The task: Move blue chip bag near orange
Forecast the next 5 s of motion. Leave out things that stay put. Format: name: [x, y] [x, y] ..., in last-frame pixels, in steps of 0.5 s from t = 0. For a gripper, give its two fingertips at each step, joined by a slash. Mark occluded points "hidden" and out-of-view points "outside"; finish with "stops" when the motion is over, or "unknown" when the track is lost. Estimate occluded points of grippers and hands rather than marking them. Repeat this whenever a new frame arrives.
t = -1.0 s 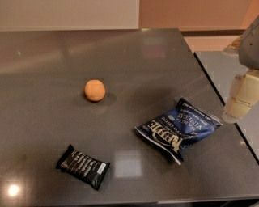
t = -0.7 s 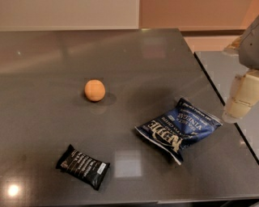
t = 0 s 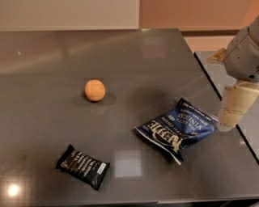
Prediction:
blue chip bag: [179, 129] [179, 129] [179, 129] [178, 128] [176, 126] [174, 124] [170, 119] [166, 114] [156, 108] [141, 105] [129, 102]
robot gripper: [207, 60]/[223, 129] [188, 75]/[219, 141] [177, 87]/[213, 149] [171, 98]/[207, 152] [172, 104]/[199, 145] [173, 111]/[191, 138] [173, 111]/[184, 128] [173, 107]/[179, 117] [164, 101]/[168, 108] [149, 99]/[153, 105] [137, 96]/[140, 102]

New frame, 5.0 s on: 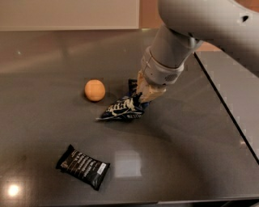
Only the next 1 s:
blue chip bag: [129, 102] [123, 101] [121, 102]
robot gripper: [137, 96]/[140, 102] [130, 92]/[135, 102] [125, 88]/[135, 107]

